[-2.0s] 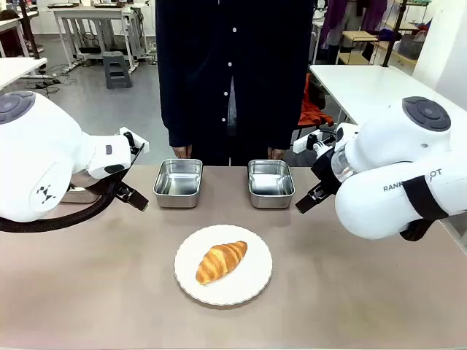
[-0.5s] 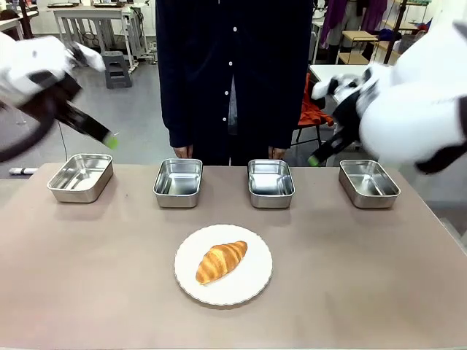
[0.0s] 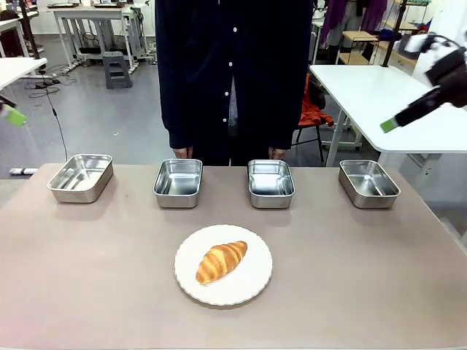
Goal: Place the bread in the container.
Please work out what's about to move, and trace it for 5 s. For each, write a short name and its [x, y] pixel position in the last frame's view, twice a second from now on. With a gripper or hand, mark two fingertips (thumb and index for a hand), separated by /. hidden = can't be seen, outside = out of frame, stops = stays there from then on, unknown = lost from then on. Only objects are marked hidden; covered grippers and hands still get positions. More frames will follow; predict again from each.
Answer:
robot's left gripper: [23, 123]/[17, 109] outside outside outside outside outside stops
robot's right gripper: [405, 117]/[387, 128] [420, 120]/[405, 129] [422, 118]/[406, 127] [439, 97]/[426, 102] [441, 95]/[428, 98] [440, 97]/[428, 100] stops

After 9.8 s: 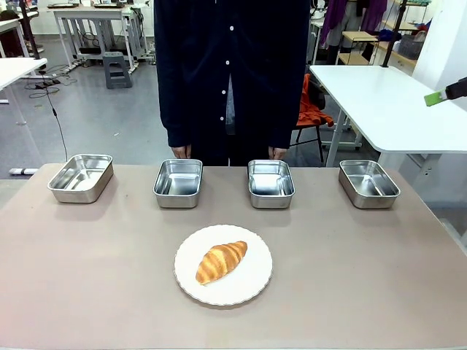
hand on the left: [188, 158]/[183, 163] [188, 158]/[183, 163] [188, 158]/[183, 163] [194, 158]/[189, 163] [200, 158]/[196, 163] [210, 157]/[208, 162] [210, 157]/[208, 162] [193, 159]/[190, 163] [183, 159]/[179, 164] stops
hand on the right: [271, 159]/[276, 163] [270, 159]/[274, 163] [270, 159]/[274, 163] [306, 158]/[319, 161] [334, 158]/[355, 159] [334, 159]/[355, 160] [334, 161]/[356, 160] [332, 161]/[356, 160] [331, 159]/[356, 160] stops
robot's right gripper: [441, 98]/[429, 101] [441, 98]/[429, 101] [441, 98]/[429, 101] [441, 98]/[429, 101] [441, 98]/[429, 101] [441, 98]/[429, 101] [441, 98]/[429, 101] [421, 93]/[409, 98] [326, 119]/[320, 136] [279, 202]/[291, 233] [279, 188]/[290, 218]

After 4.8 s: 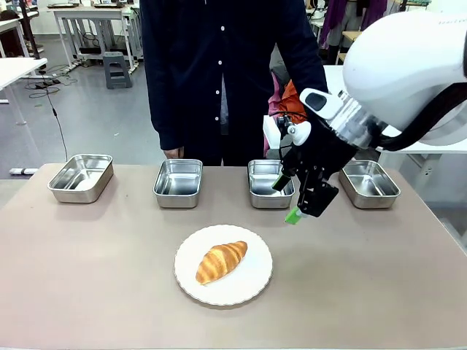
croissant: [221, 262] [221, 262] [221, 262] [221, 262] [221, 262] [221, 262] [221, 262] [221, 262] [221, 262] [221, 259] [241, 226]
robot's right gripper: [279, 192]/[290, 222] [264, 188]/[275, 215] [213, 213]/[230, 240] [208, 226]/[229, 252] [210, 237]/[234, 261] [212, 247]/[237, 270] [212, 251]/[237, 275] [212, 252]/[238, 276] [216, 258]/[232, 274] [216, 258]/[229, 271] [226, 232]/[238, 246]

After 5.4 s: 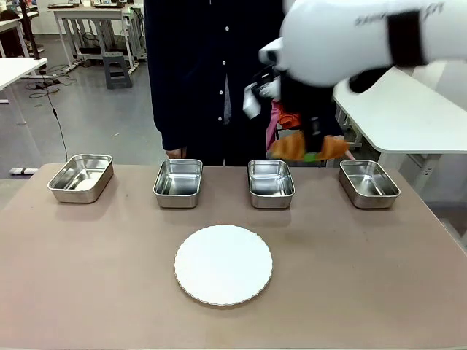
croissant: [308, 147] [367, 148] [369, 157] [371, 166] [373, 176] [372, 179] [368, 183] [364, 186] stops
hand on the right: [329, 158]/[355, 160] [328, 158]/[355, 160] [328, 158]/[354, 159] [328, 158]/[354, 159] [328, 158]/[353, 159] [327, 159]/[353, 159] [327, 159]/[353, 159] [327, 159]/[353, 158] [327, 159]/[353, 158] [316, 158]/[337, 157] [270, 155]/[276, 157]
robot's right gripper: [303, 148]/[306, 163] [373, 149]/[362, 158] [374, 154]/[360, 162] [390, 164]/[374, 167] [380, 177]/[365, 179] [379, 182]/[364, 183] [381, 182]/[361, 183] [387, 173]/[359, 176] [386, 175]/[358, 177] [386, 175]/[358, 177] [393, 149]/[361, 151]

